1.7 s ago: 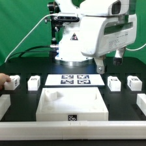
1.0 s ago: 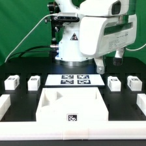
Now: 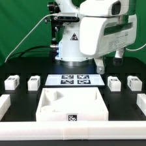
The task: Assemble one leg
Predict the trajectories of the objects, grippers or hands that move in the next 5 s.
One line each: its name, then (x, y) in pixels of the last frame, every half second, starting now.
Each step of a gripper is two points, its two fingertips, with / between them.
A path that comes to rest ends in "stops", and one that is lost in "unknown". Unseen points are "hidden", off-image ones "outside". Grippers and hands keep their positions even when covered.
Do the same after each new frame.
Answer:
white square tabletop: (72, 106) (72, 106) (72, 106) (72, 106) (72, 106) (72, 106) (72, 106) (72, 105) (73, 105) (73, 105) (83, 106)
gripper: (104, 72)/(116, 66) (104, 72)/(116, 66) (94, 79)/(101, 71) (85, 82)/(90, 73) (84, 84)/(85, 74) (76, 90)/(73, 79) (73, 96)/(71, 84) (72, 94)/(71, 88) (72, 91)/(72, 90) (72, 91)/(72, 90) (81, 93)/(80, 92)

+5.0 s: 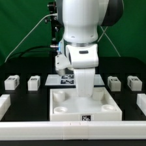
white square tabletop: (83, 106) (97, 108) (111, 110) (114, 110) stops
gripper: (81, 93)/(80, 92) (101, 96)/(100, 94) (109, 97)/(109, 95) (110, 96)/(108, 90) (111, 94)/(109, 83) (110, 96)/(109, 83) (110, 92)/(113, 81) (108, 91)/(119, 82) (108, 87)/(130, 84) (122, 84)/(144, 83) (122, 84)/(144, 82)

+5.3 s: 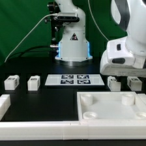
white table leg with tags: (135, 83) (135, 83) (135, 83) (135, 83) (135, 83) (135, 83) (135, 83) (136, 83) (137, 76) (136, 61) (138, 59)
gripper: (121, 82)/(142, 82) (124, 83)/(144, 83) (126, 83)/outside (132, 82)/outside (129, 85)/outside (127, 85)/outside (130, 85)/(143, 85) (132, 85)/(141, 85) (133, 78)/(142, 77) (131, 61)/(140, 61) (134, 60)/(144, 60)

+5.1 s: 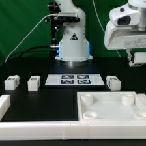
white table leg with tags: (138, 60) (137, 63) (134, 63) (124, 67) (125, 71) (126, 75) (134, 78) (134, 79) (138, 83) (141, 88) (141, 93)
gripper: (134, 60)/(144, 60) (129, 62)/(140, 61) (129, 63)/(140, 61) (118, 67)/(129, 65) (119, 68)/(131, 67) (121, 72)/(133, 71) (128, 75)/(140, 73) (129, 76)/(142, 74) (136, 80)/outside (133, 82)/outside (133, 89)/outside

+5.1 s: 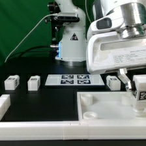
white table leg with tags: (142, 94) (142, 95) (144, 97) (144, 99) (144, 101) (144, 101) (143, 101) stops
gripper: (134, 90)/outside (136, 90)/outside (140, 92)/outside (140, 95)/outside (139, 96)/outside (139, 96)/outside (133, 97)/outside (127, 93)/outside (124, 88)/outside (128, 89)/outside (126, 92)/outside

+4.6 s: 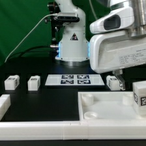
gripper: (128, 89)/outside (126, 93)/outside (134, 93)/outside (135, 93)/outside (135, 91)/outside (139, 89)/outside (143, 88)/outside (136, 88)/outside (131, 91)/outside (130, 95)/outside (135, 95)/outside

